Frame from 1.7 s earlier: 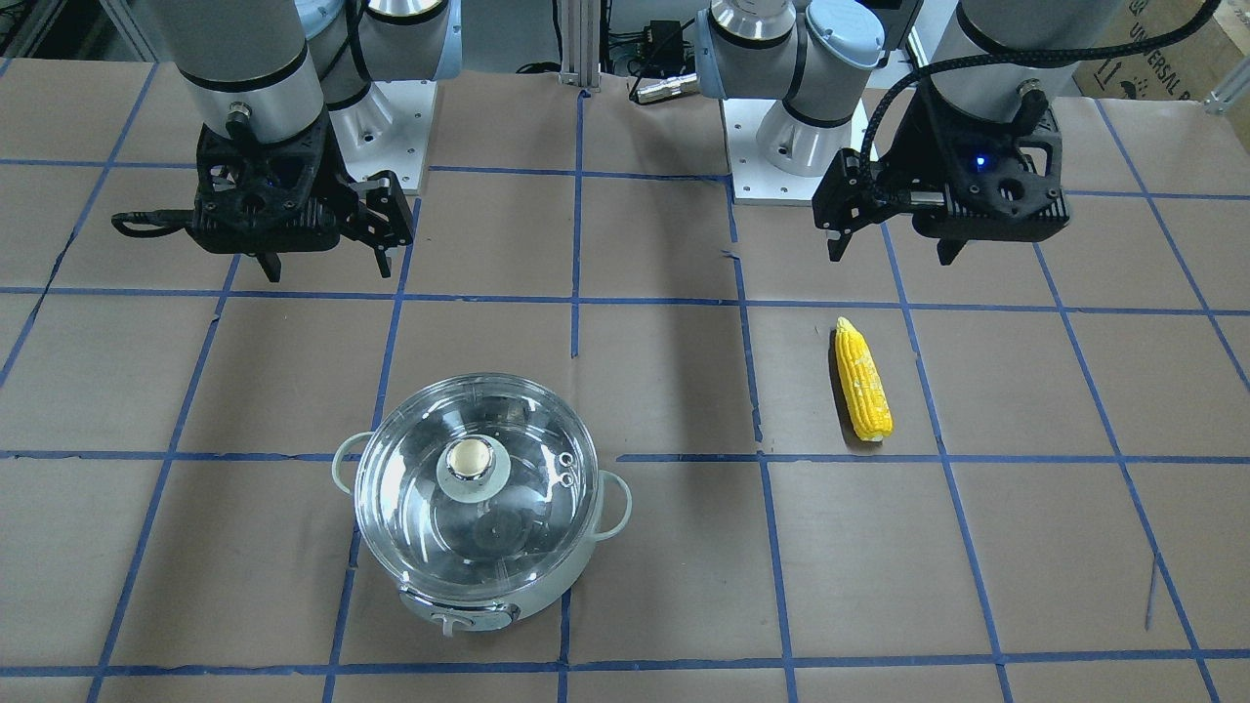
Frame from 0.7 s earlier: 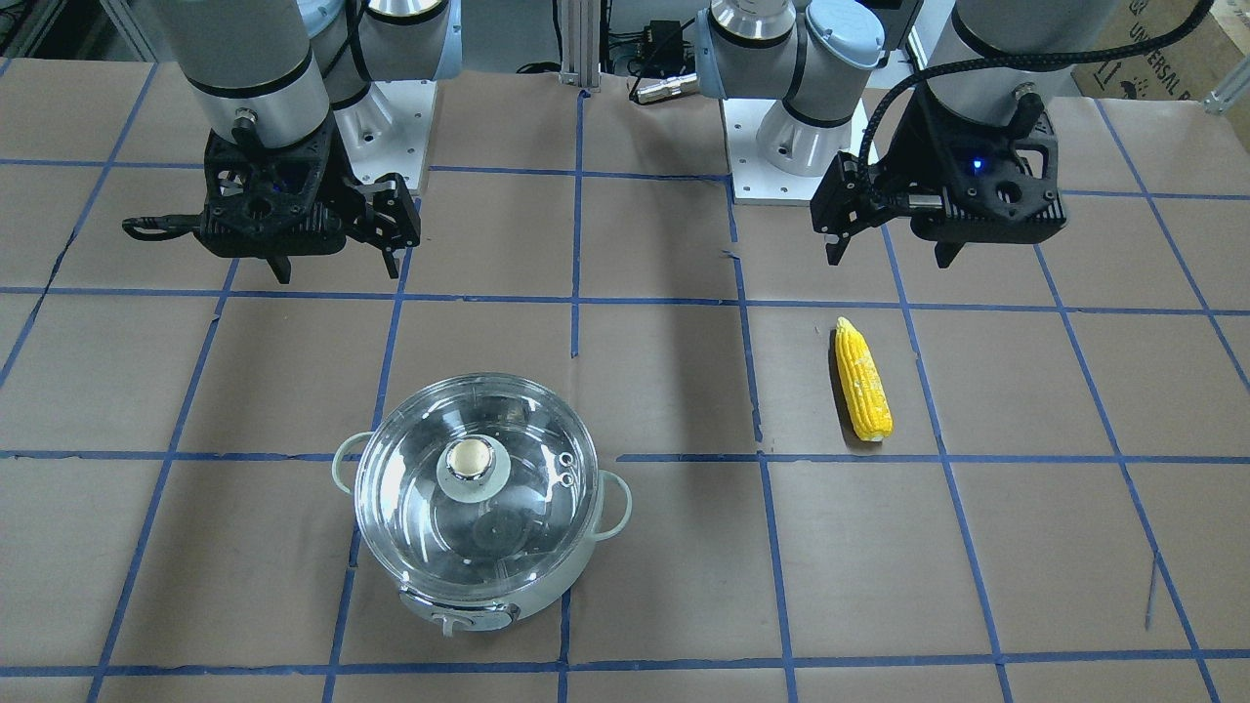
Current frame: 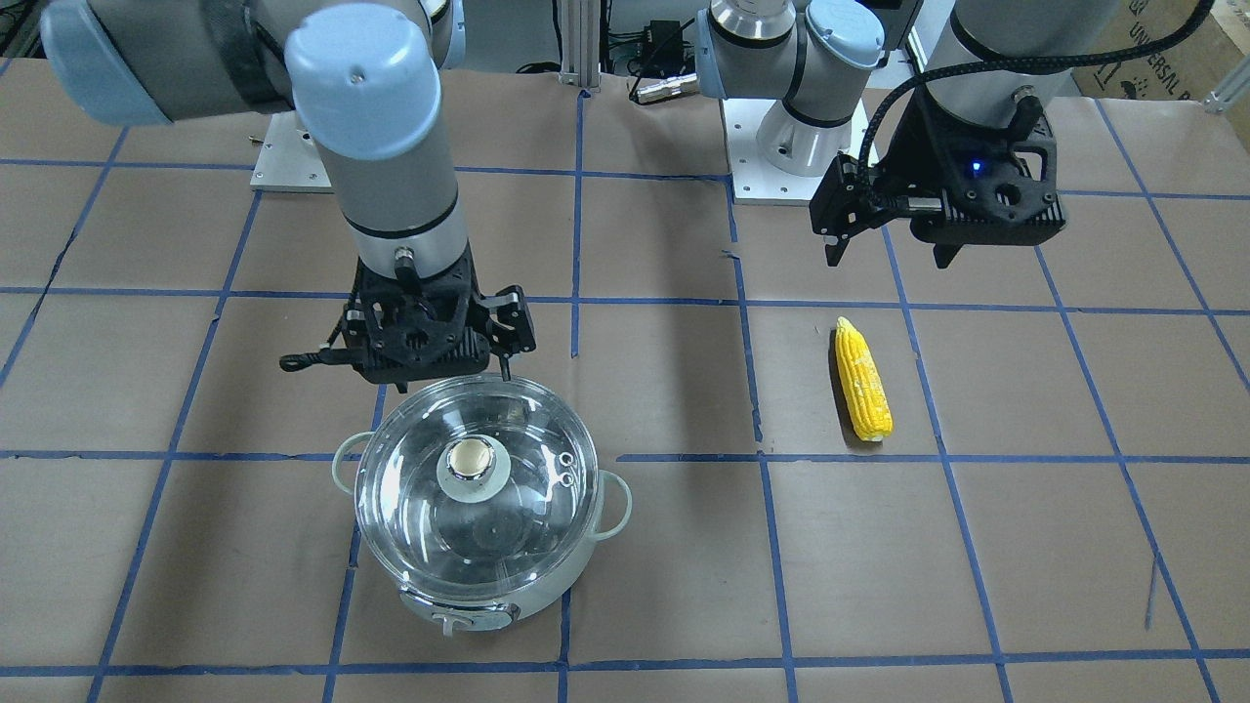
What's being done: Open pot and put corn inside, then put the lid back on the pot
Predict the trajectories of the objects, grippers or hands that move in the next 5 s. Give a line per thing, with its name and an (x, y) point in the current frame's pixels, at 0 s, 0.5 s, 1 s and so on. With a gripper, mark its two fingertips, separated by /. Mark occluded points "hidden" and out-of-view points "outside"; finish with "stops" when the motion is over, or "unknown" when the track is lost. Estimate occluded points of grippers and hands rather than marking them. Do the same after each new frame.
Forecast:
glass pot lid with knob: (476, 482) (476, 482) (476, 482) (476, 482) (476, 482) (476, 482) (473, 477) (457, 457) (335, 347) (328, 310) (324, 301)
robot's left gripper: (933, 261)/(835, 260) (934, 262)/(835, 260) (934, 263)/(836, 261) (935, 263)/(836, 261) (935, 263)/(836, 261) (936, 262)/(837, 260) (936, 262)/(837, 259) (935, 262)/(836, 259) (932, 279)/(837, 277) (956, 325)/(876, 324) (920, 373)/(851, 368)
robot's right gripper: (498, 371)/(405, 382) (527, 410)/(438, 422) (529, 434)/(442, 447) (525, 441)/(438, 455) (521, 456)/(446, 467) (514, 457)/(444, 468) (500, 450)/(451, 458) (478, 423)/(427, 430) (359, 312)/(301, 319) (344, 272)/(292, 277) (348, 261)/(297, 266)

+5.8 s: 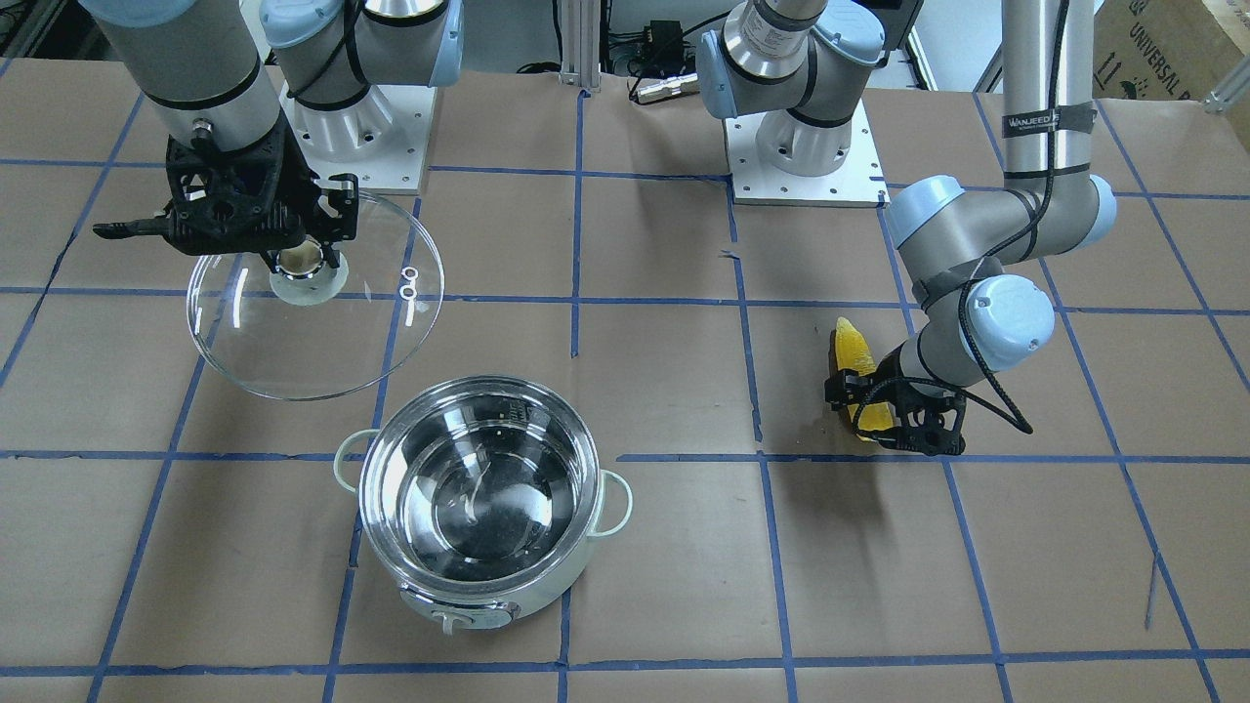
glass pot lid with knob: (314, 295) (314, 296) (314, 297) (306, 297) (298, 297) (295, 297) (295, 297) (296, 297) (317, 306) (393, 379) (471, 453)
yellow corn cob: (861, 381) (856, 372) (845, 365) (726, 393) (607, 421) (540, 449) (514, 478) (490, 504) stops
robot's left gripper: (896, 409)/(835, 403) (879, 400)/(849, 397) (861, 386)/(842, 384) (788, 382)/(766, 380) (638, 426)/(614, 427) (536, 480)/(512, 479) (525, 497)/(490, 494) (560, 500)/(470, 491) (670, 481)/(577, 466) (817, 391)/(722, 380) (885, 319)/(792, 310)
robot's right gripper: (334, 263)/(283, 267) (333, 263)/(282, 268) (333, 264)/(282, 268) (327, 264)/(276, 268) (311, 266)/(261, 271) (312, 266)/(262, 271) (312, 266)/(262, 271) (311, 266)/(261, 271) (335, 274)/(283, 279) (434, 337)/(383, 345) (492, 419)/(442, 430)

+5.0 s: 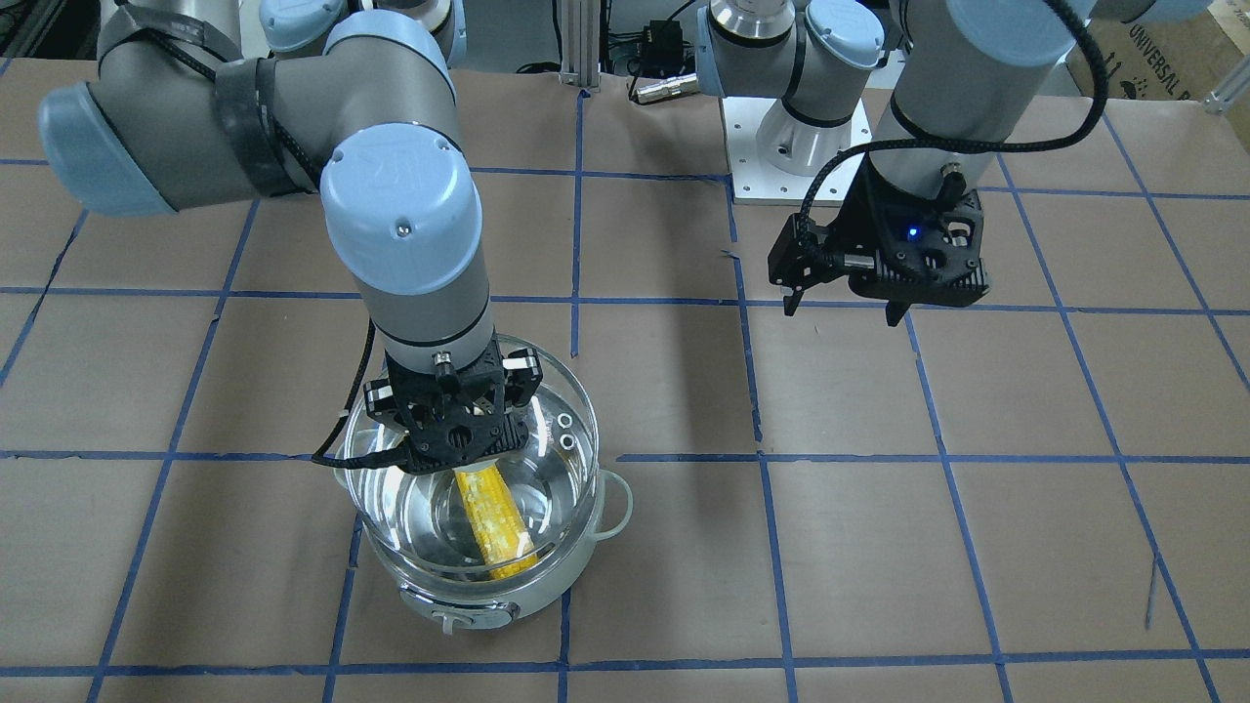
glass pot lid with knob: (471, 453) (477, 467) (481, 478) stops
robot's left gripper: (885, 320)/(792, 311) (912, 285)/(815, 277) (930, 277)/(832, 276) (930, 273)/(835, 275) (934, 267)/(841, 270) (931, 267)/(838, 270) (927, 266)/(834, 268) stops
robot's right gripper: (492, 419)/(442, 430) (499, 447)/(451, 458) (500, 452)/(453, 464) (506, 463)/(451, 475) (509, 446)/(416, 466) (406, 335)/(310, 347) (356, 278)/(258, 284) (343, 259)/(241, 265) stops

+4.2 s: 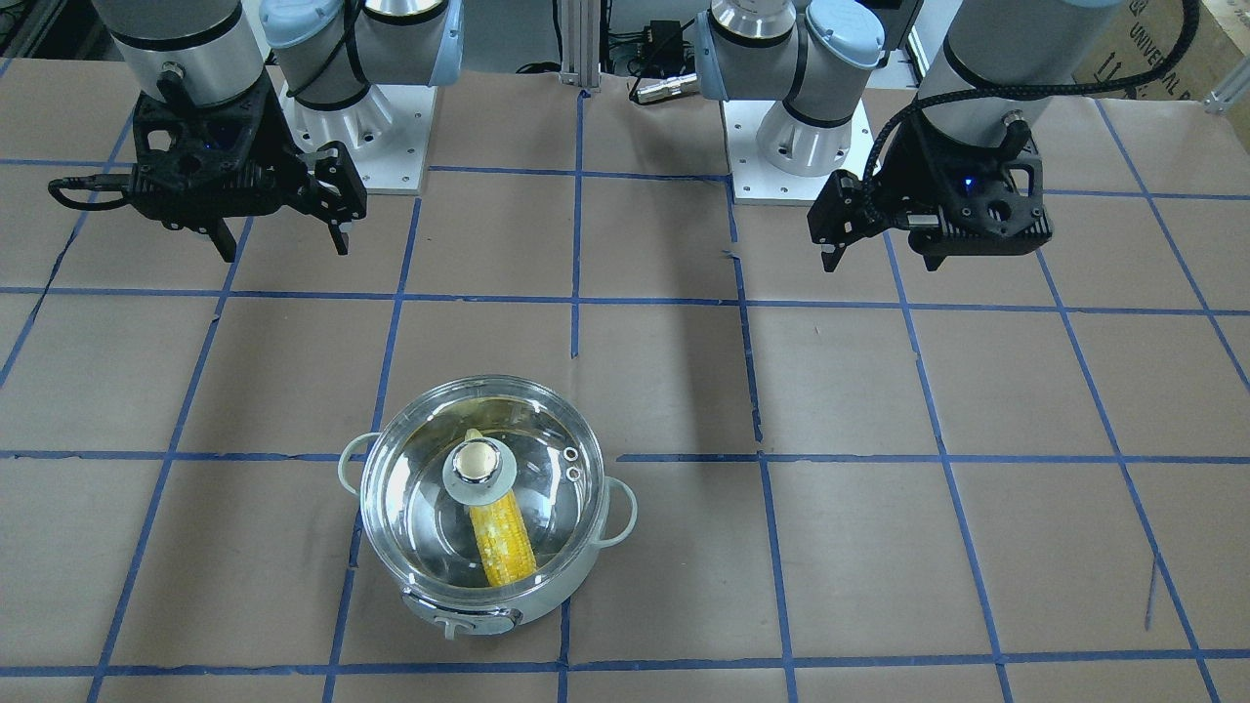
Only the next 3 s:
robot's right gripper: (341, 251)/(239, 257) (342, 253)/(240, 259) (344, 255)/(241, 261) (346, 259)/(244, 267) (346, 260)/(244, 267) (345, 260)/(244, 267) (383, 297)/(281, 305)

